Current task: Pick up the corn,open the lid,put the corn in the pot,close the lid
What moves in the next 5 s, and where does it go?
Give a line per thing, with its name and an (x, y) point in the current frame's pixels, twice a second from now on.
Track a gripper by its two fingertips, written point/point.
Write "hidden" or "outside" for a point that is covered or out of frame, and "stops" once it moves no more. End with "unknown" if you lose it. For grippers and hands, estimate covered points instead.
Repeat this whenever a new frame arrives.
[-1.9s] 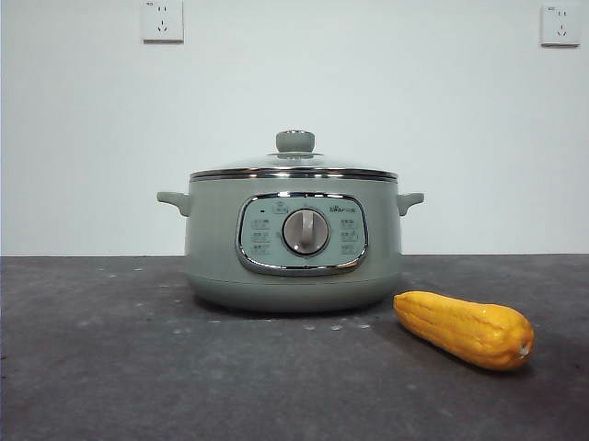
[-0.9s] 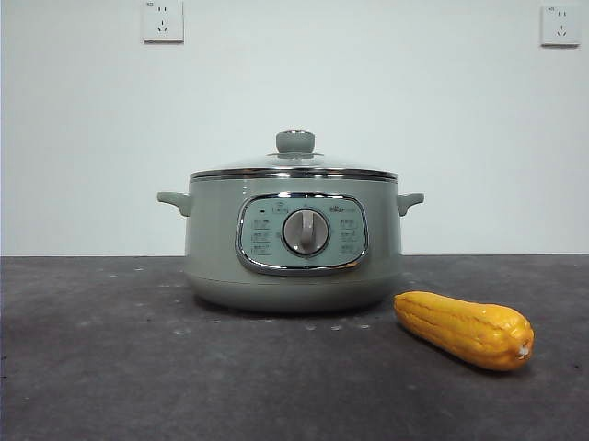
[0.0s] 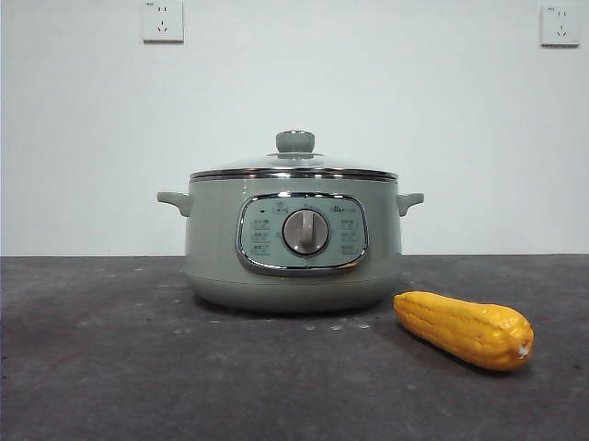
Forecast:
yellow corn cob: (465, 330) (465, 330) (465, 330) (465, 330) (465, 328) (473, 300) (496, 202) (555, 29) hidden hidden hidden
left gripper: outside outside outside outside outside outside outside outside (237, 94)/(291, 70) (268, 145)/(314, 134) (278, 149)/(314, 143)
right gripper: outside outside outside (498, 29)/(577, 100) (413, 273)/(501, 282) (431, 275)/(489, 276) (465, 197)/(503, 194) (504, 50)/(546, 49) outside outside outside

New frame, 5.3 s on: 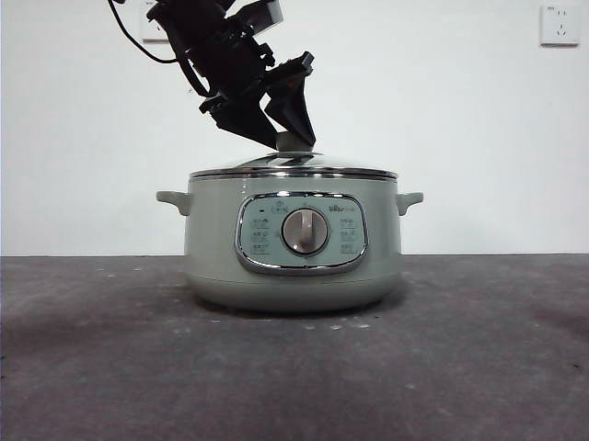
yellow corn cob: hidden hidden (463, 7) (346, 69) hidden hidden hidden hidden hidden hidden hidden
glass pot lid with green knob: (294, 162) (284, 121) (193, 23) (101, 12) (71, 4) (69, 0) (74, 2) (81, 5) (121, 17) (214, 57) (277, 123)
left gripper: (279, 149)/(314, 143) (267, 100)/(302, 94) outside outside outside outside outside outside outside (244, 48)/(284, 44) (261, 97)/(299, 92)
right gripper: outside outside outside (289, 82)/(319, 86) (282, 169)/(312, 174) (285, 218)/(316, 222) outside outside outside outside outside

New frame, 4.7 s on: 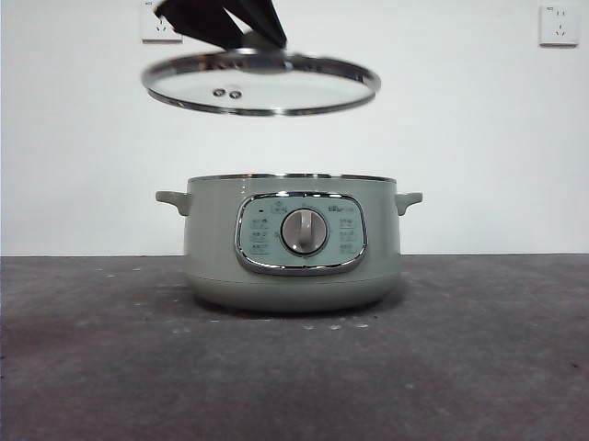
glass pot lid with green knob: (261, 79) (286, 149) (289, 155) (291, 160) stops
left gripper: (244, 48)/(284, 44) (272, 126)/(307, 121) (274, 137)/(309, 133) (276, 145)/(311, 141) (280, 149)/(315, 144) (278, 142)/(314, 135) (277, 112)/(317, 96) outside outside outside outside

